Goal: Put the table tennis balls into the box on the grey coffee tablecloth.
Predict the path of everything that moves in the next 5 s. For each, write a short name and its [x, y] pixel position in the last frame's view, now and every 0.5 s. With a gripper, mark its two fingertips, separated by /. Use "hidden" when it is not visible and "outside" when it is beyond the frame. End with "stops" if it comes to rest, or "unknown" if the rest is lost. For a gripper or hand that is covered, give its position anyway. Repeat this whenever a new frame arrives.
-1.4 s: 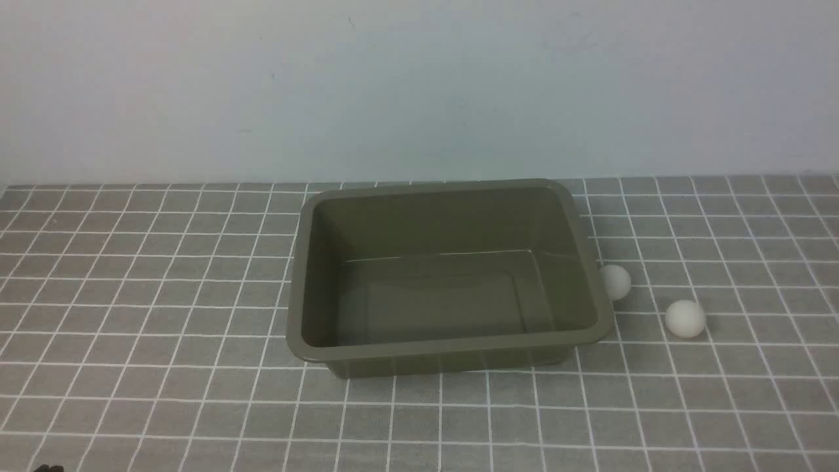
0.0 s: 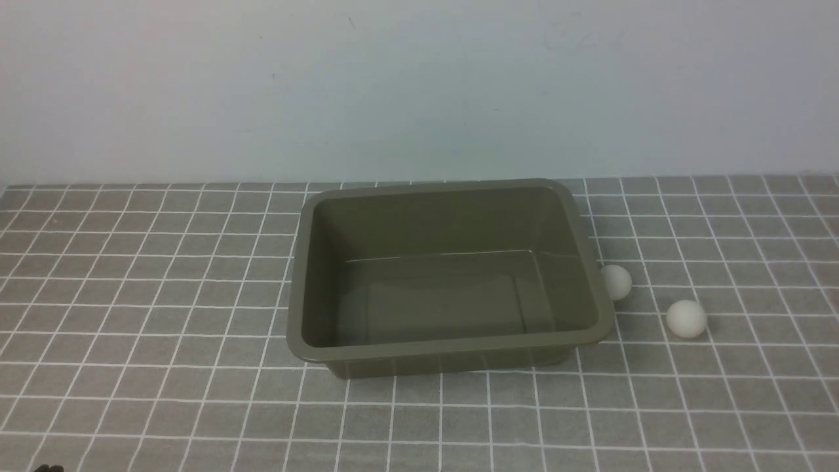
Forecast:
white table tennis ball: [686, 319] [686, 319] [686, 319] [640, 294] [595, 270] [546, 255] [482, 280] [438, 265] [412, 263] stops
white table tennis ball: [613, 282] [613, 282] [613, 282] [613, 282] [613, 282] [613, 282] [613, 282] [620, 281] [636, 271] [552, 237] [494, 259]
robot's right gripper: outside outside [760, 284]/[762, 284] [665, 283]/[721, 286] [667, 305]/[701, 306] [515, 256]/[549, 250] [637, 214]/[691, 209] [604, 266]/[650, 269] [634, 269]/[667, 268] [528, 239]/[567, 236] [651, 148]/[663, 146]

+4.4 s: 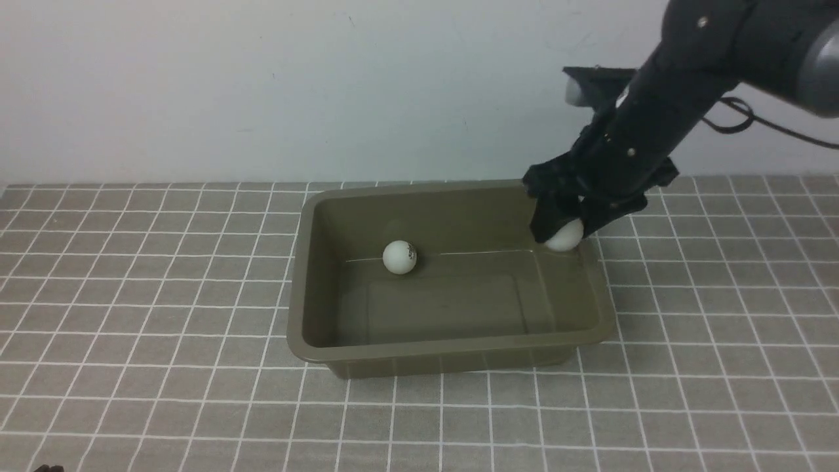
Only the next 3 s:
white table tennis ball: [564, 232] [505, 254] [447, 277] [426, 295] [437, 312] [458, 322] [468, 317]
robot's right gripper: [543, 231]/[576, 229] [592, 179]/[625, 173] outside outside outside outside outside

